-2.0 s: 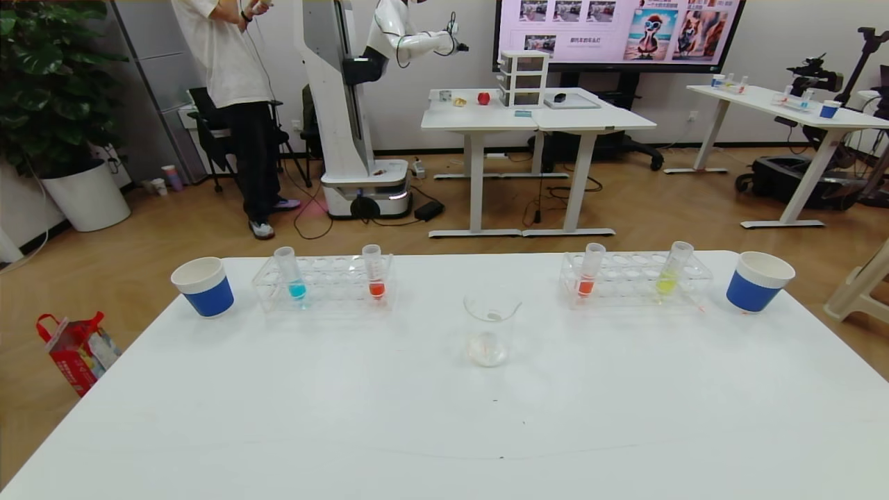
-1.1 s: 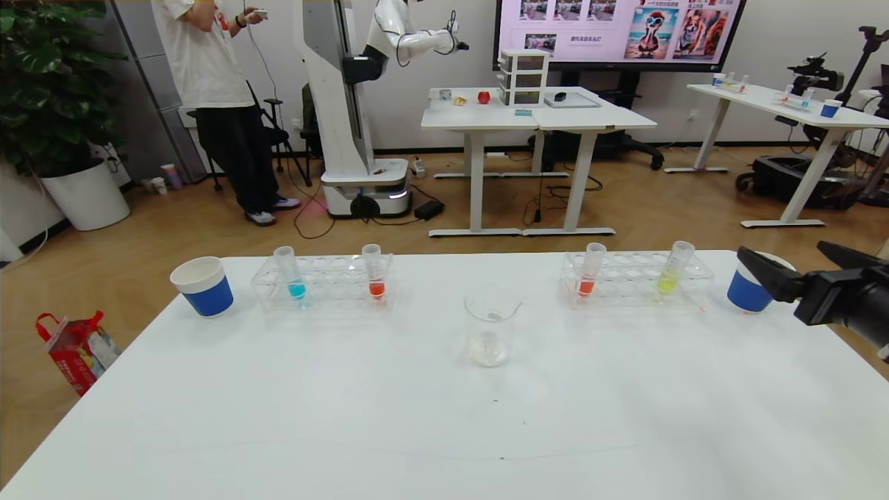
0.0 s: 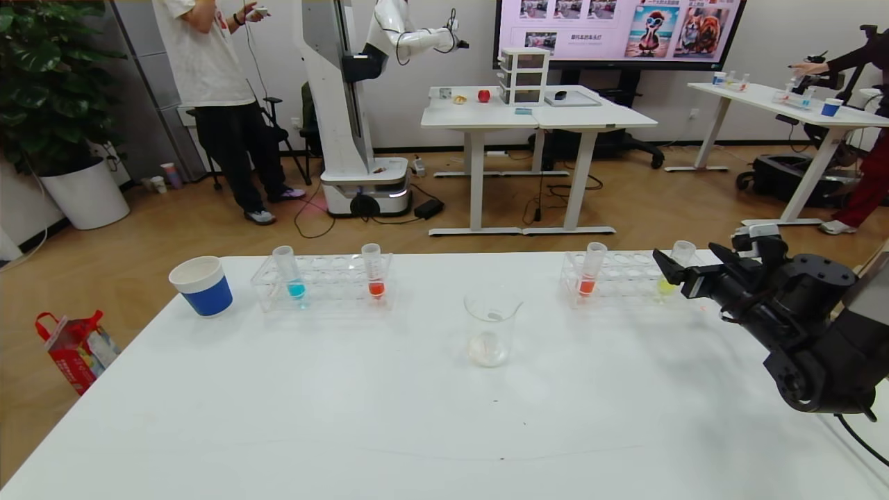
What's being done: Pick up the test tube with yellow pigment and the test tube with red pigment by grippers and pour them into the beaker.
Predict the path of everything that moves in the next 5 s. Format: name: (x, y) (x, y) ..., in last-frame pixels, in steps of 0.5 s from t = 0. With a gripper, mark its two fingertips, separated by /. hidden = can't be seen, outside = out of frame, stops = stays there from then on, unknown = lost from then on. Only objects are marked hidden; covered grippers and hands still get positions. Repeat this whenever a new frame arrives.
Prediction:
test tube with yellow pigment: (672, 272) (672, 272) (672, 272) (681, 262) (700, 226) (665, 206) (599, 198) (541, 211) (520, 235) (511, 239) (510, 238)
robot's right gripper: (661, 247)/(712, 244) (651, 239)/(700, 235) (663, 238)/(675, 237) (669, 229)/(682, 228) (685, 193)/(700, 191) (653, 172)/(668, 166) (560, 167)/(574, 154) (499, 199)/(509, 180) (483, 227)/(490, 207) (473, 239)/(477, 221) (473, 242)/(475, 226)

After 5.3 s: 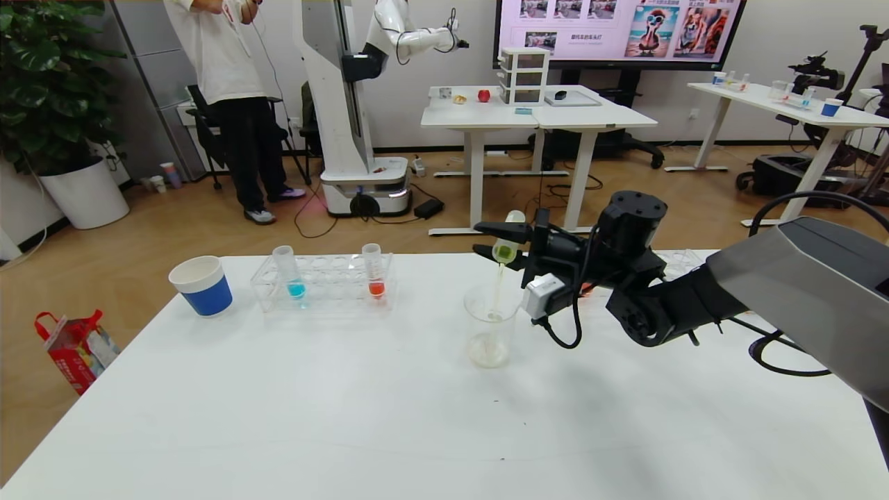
test tube with yellow pigment: (510, 236) (508, 239) (506, 237) (512, 225) (533, 214) (576, 221) (624, 239) (719, 227) (749, 236) (761, 252) (766, 263)
robot's right gripper: (474, 238)/(476, 222) (475, 243)/(475, 229) (471, 246)/(470, 234) (474, 245)/(473, 230) (496, 184)/(504, 162) (545, 179)/(562, 170) (596, 203)/(613, 200) (693, 187)/(712, 186) (791, 191)/(811, 193) (779, 205)/(798, 207) (761, 226)/(779, 228)

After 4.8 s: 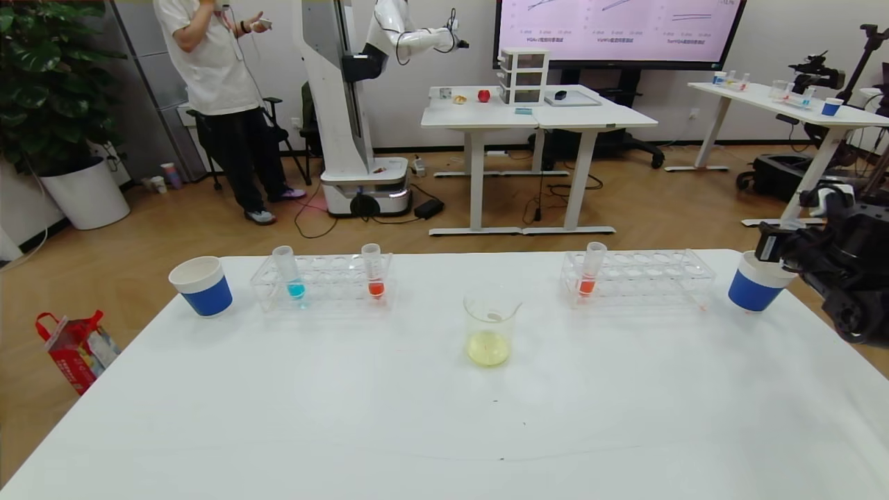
robot's right gripper: (768, 219)/(786, 221) (740, 224)/(797, 230) (712, 201)/(773, 205) (647, 160)/(709, 158) (755, 60)/(840, 62) outside outside outside outside outside outside

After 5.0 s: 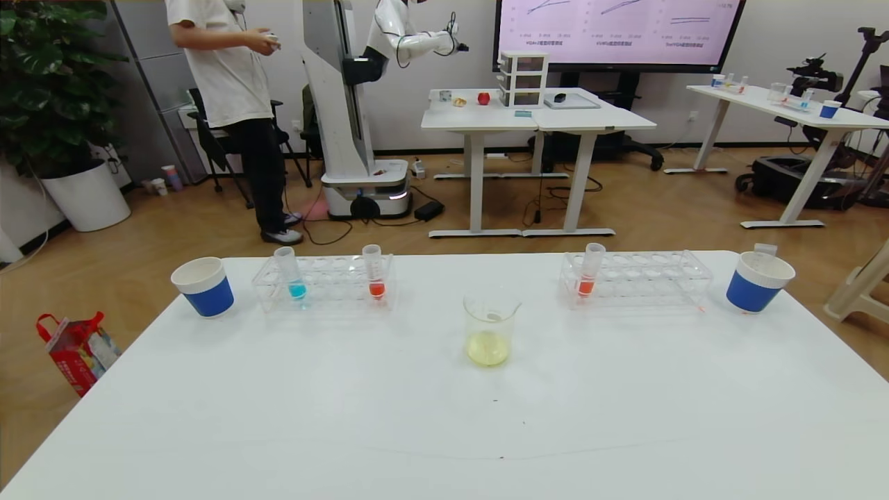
test tube with red pigment: (375, 275) (375, 275) (375, 275) (375, 275) (375, 275) (375, 275) (375, 275) (375, 275) (375, 265) (385, 251) (402, 239)
robot's left gripper: outside outside outside/(69, 381) (155, 247)/(243, 247) (316, 254)/(384, 256) (350, 259)/(410, 261) (357, 249)/(411, 249) (378, 247)/(392, 247) (377, 241)/(393, 241) (372, 213)/(389, 214) (402, 206)/(418, 209)

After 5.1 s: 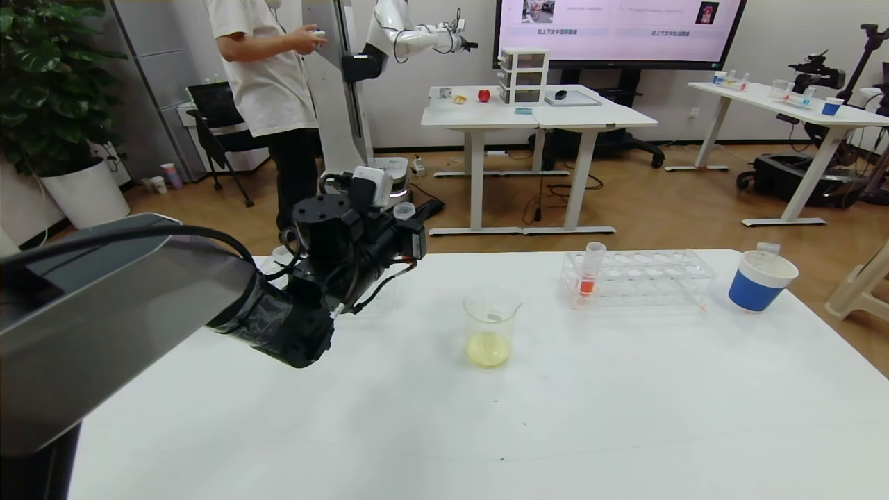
test tube with red pigment: (404, 237) (444, 233) (472, 233) (475, 241) (477, 239) (487, 245) (487, 245) (486, 246) (485, 246) (463, 235) (433, 219)
robot's left gripper: (411, 205)/(427, 209) (472, 197)/(487, 209) (502, 211)/(511, 230) (507, 227)/(511, 247) (516, 232)/(516, 251) (525, 242)/(523, 259) (525, 246)/(522, 262) (524, 249)/(521, 264) (524, 253)/(519, 267) (516, 241)/(514, 258) (459, 185)/(472, 200)

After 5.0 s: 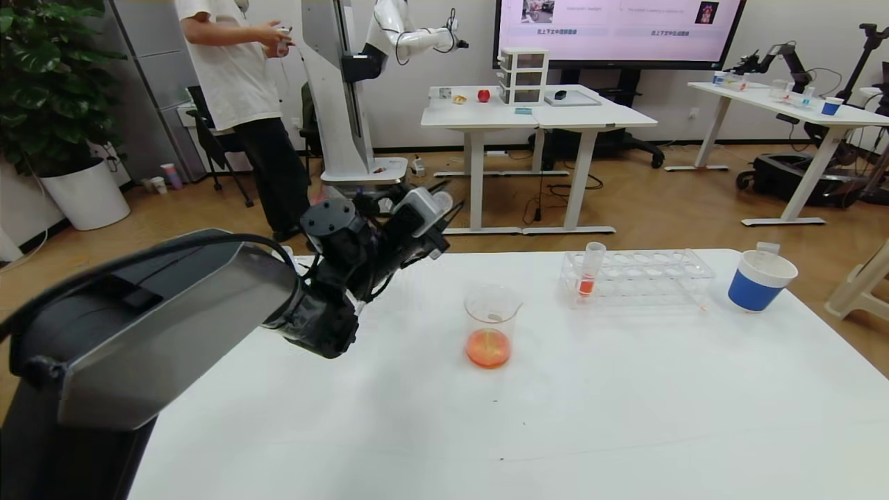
test tube with red pigment: (433, 219) (392, 230) (347, 229) (228, 215) (164, 228) (174, 247) (186, 260) (192, 270) (197, 278) stops
robot's left gripper: (459, 185)/(472, 200) (397, 194)/(414, 198) (347, 196)/(365, 196) (233, 185)/(253, 184) (153, 199)/(172, 197) (164, 216)/(183, 214) (186, 240)/(203, 237) (170, 248)/(220, 241) (183, 215)/(241, 208) (235, 168)/(297, 164) (148, 79)/(235, 80)

